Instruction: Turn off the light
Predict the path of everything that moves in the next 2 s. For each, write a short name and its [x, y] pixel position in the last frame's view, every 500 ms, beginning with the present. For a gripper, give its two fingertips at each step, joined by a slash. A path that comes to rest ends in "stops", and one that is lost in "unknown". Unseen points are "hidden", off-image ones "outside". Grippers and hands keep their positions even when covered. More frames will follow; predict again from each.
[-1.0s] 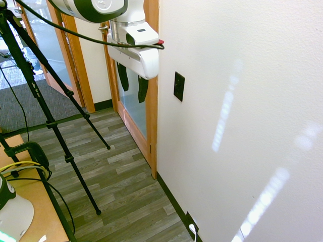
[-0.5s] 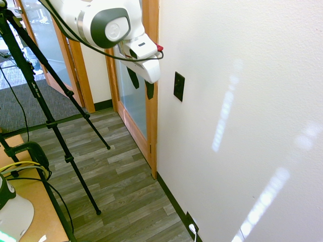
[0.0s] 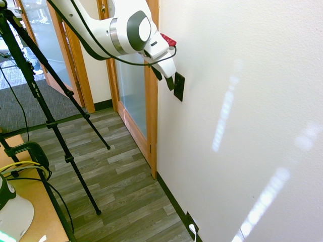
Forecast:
robot gripper: [160, 80]/[172, 90] [166, 82]/[176, 91] [172, 84]/[179, 90] [175, 89]/[179, 92] [176, 93]/[179, 96]

